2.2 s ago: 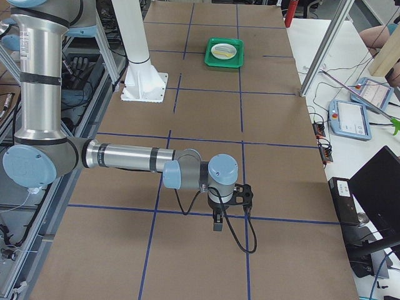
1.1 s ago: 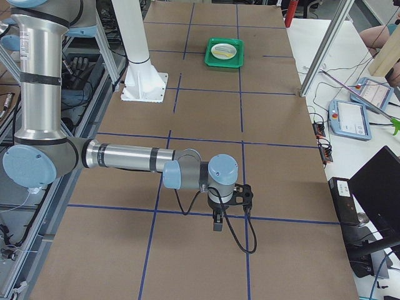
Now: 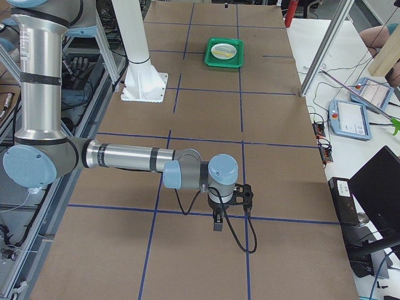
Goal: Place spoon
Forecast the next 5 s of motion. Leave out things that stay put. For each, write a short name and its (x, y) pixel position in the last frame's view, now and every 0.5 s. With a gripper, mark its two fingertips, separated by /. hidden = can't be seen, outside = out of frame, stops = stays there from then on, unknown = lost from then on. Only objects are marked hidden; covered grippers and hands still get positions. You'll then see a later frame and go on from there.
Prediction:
robot's left gripper: (227, 7)/(225, 11) (225, 24)/(223, 29) (222, 39)/(219, 44) (223, 45)/(220, 49) (223, 49)/(221, 53) (224, 52)/(221, 56) (223, 53)/(220, 58) (222, 55)/(220, 58) stops

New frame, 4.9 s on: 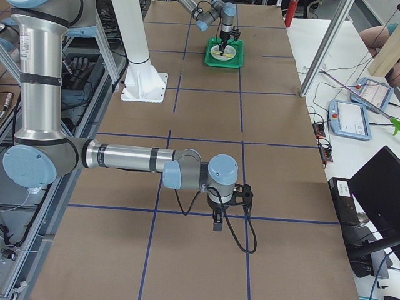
yellow plastic spoon: (223, 53) (224, 54) (224, 54) (225, 55) (225, 57) (224, 60) (224, 61) stops
robot's left gripper: (221, 56)/(220, 58) (221, 56)/(221, 57) (223, 53)/(223, 54) (223, 57)/(224, 58) (223, 60)/(223, 61) (222, 62)/(222, 64) (221, 63)/(221, 64) (221, 63)/(221, 65) (226, 56)/(226, 59) (236, 40)/(237, 43) (244, 14)/(243, 18)

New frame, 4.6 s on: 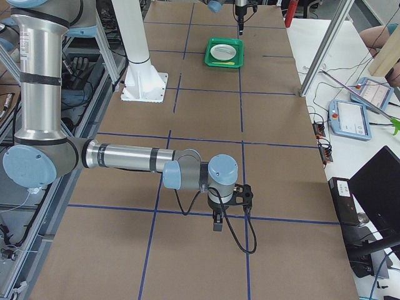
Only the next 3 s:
robot's left gripper: (239, 34)/(239, 37) (244, 8)/(244, 12) outside outside outside stops

